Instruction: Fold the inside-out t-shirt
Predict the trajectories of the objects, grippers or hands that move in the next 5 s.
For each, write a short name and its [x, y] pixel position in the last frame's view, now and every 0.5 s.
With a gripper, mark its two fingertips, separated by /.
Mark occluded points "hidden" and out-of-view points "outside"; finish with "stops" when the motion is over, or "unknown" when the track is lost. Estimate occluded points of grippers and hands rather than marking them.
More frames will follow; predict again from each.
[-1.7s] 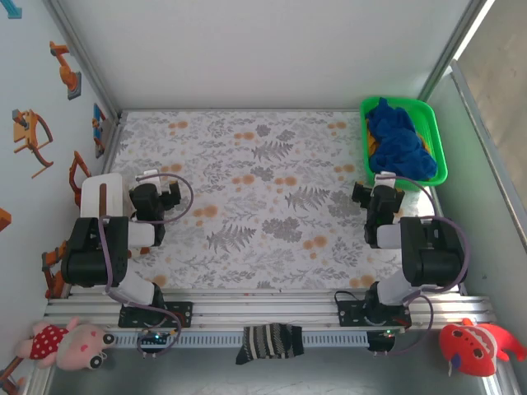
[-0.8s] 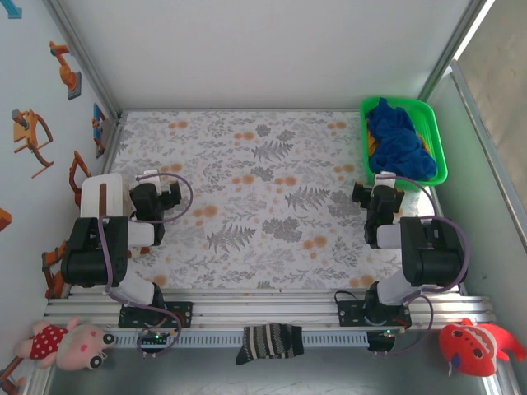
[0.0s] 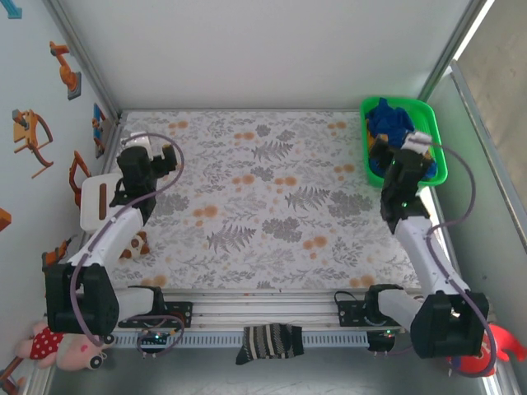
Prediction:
blue t-shirt: [399, 143] [399, 143] [398, 143] [354, 129] [263, 172] [220, 207] [219, 207] [221, 195] [223, 180] [226, 165] [233, 166]
robot's left gripper: [134, 152]/[166, 148] [176, 156]/[207, 155] [192, 165]/[221, 166] [193, 167]/[223, 167] [179, 173]/[209, 170] [156, 184]/[187, 178] [150, 225]/[177, 212] [159, 229]/[177, 217] [171, 218]/[171, 218] [148, 123]/[148, 123] [148, 138]/[148, 138]
robot's right gripper: [386, 139]/[417, 152] [398, 105]/[420, 116] [387, 140]/[391, 143] [362, 78]/[362, 78] [289, 107]/[295, 114] [278, 173]/[289, 177] [237, 218]/[250, 218] [230, 211]/[242, 212] [235, 211]/[236, 211] [301, 116]/[301, 116] [334, 134]/[334, 134]

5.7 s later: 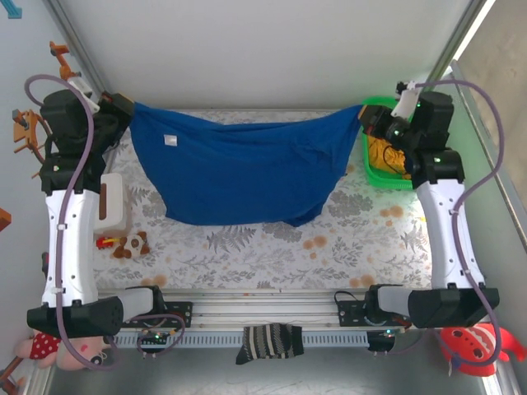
blue t-shirt: [243, 168] [245, 193] [245, 202] [242, 178] [247, 171] [257, 184] [259, 197] [259, 197] [260, 183] [257, 149] [259, 188]
robot's left gripper: [128, 100]/[128, 100] [159, 168]/[159, 168] [159, 165]/[159, 165] [156, 153]/[156, 153] [129, 102]/[129, 102] [163, 184]/[163, 184] [164, 190]/[164, 190] [164, 189]/[164, 189] [160, 176]/[160, 176] [123, 108]/[123, 108] [138, 120]/[138, 120]
robot's right gripper: [361, 111]/[361, 111] [335, 165]/[341, 169] [322, 185]/[334, 189] [326, 160]/[326, 160] [368, 97]/[368, 97] [334, 201]/[340, 204] [319, 208]/[328, 211] [313, 227]/[319, 228] [314, 190]/[314, 190] [382, 94]/[382, 94] [367, 91]/[367, 91]

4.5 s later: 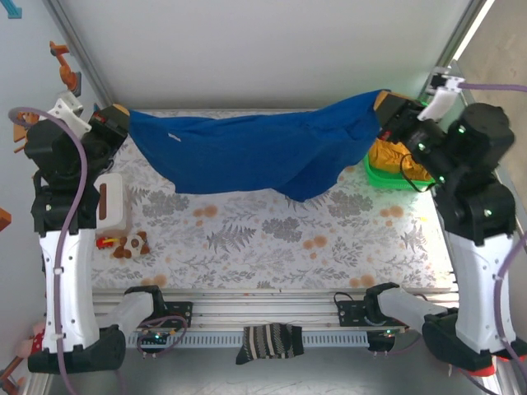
blue t-shirt: [257, 149] [259, 188] [239, 132] [242, 147] [245, 162] [250, 172] [252, 176] [252, 177] [251, 178] [248, 183] [254, 189]
robot's left gripper: [123, 108]/[123, 108] [137, 119]/[137, 119] [135, 66]/[135, 66] [148, 125]/[148, 125] [196, 229]/[196, 229] [211, 251]/[211, 251] [187, 216]/[212, 203] [186, 171]/[208, 158] [184, 178]/[204, 163] [170, 204]/[189, 186] [186, 231]/[206, 212]
robot's right gripper: [380, 95]/[380, 95] [369, 91]/[369, 91] [326, 33]/[326, 33] [341, 88]/[341, 88] [339, 196]/[339, 196] [363, 204]/[363, 204] [356, 193]/[365, 198] [314, 186]/[322, 189] [308, 192]/[315, 196] [310, 174]/[317, 178] [320, 157]/[327, 162]

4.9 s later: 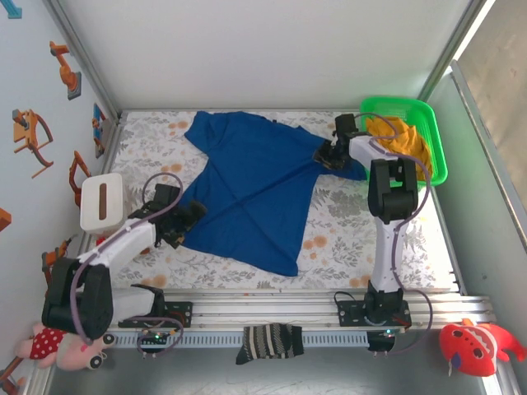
robot's left gripper: [182, 234]/[201, 214] [184, 196]/[207, 179] [191, 204]/[213, 189] [185, 212]/[203, 193] [182, 235]/[199, 214] [190, 223]/[210, 204] [195, 225]/[217, 207] [193, 218]/[217, 203] [195, 214]/[221, 205] stops
robot's right gripper: [316, 159]/[323, 164] [314, 165]/[321, 169] [289, 207]/[296, 210] [291, 194]/[298, 197] [309, 188]/[316, 191] [314, 152]/[322, 155] [313, 144]/[320, 148] [313, 136]/[318, 140] [295, 207]/[303, 209] [273, 256]/[280, 254] [268, 259]/[276, 256]

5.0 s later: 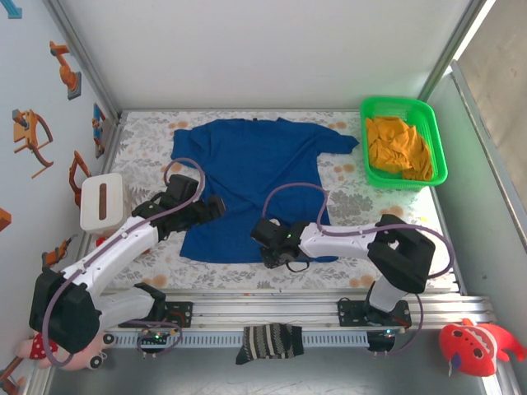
robot's left gripper: [192, 216]/[218, 208] [192, 217]/[218, 208] [192, 217]/[218, 209] [192, 223]/[218, 218] [191, 223]/[218, 218] [191, 223]/[218, 218] [191, 223]/[218, 218] [191, 223]/[218, 218] [192, 222]/[218, 217] [203, 219]/[230, 223] [210, 230]/[239, 239]
robot's right gripper: [268, 259]/[276, 256] [272, 255]/[272, 255] [273, 247]/[273, 247] [266, 247]/[274, 245] [269, 257]/[276, 254] [273, 255]/[273, 255] [271, 254]/[276, 252] [272, 256]/[276, 254] [274, 252]/[274, 252] [272, 233]/[272, 233] [281, 243]/[290, 240]

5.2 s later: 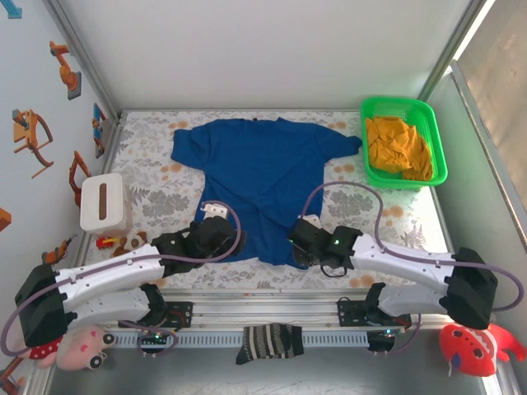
robot's left gripper: [210, 225]/[239, 233] [209, 222]/[238, 229] [207, 221]/[236, 227] [205, 220]/[235, 225] [206, 221]/[235, 227] [208, 222]/[237, 228] [207, 221]/[236, 227] [234, 220]/[260, 237] [263, 222]/[284, 243] [259, 212]/[259, 212] [261, 201]/[261, 201]
robot's right gripper: [300, 254]/[311, 251] [300, 261]/[309, 260] [325, 247]/[325, 247] [334, 244]/[345, 247] [309, 255]/[321, 260] [300, 247]/[314, 249] [307, 251]/[307, 251] [304, 231]/[304, 231] [307, 230]/[307, 230] [307, 228]/[308, 228] [274, 248]/[274, 248]

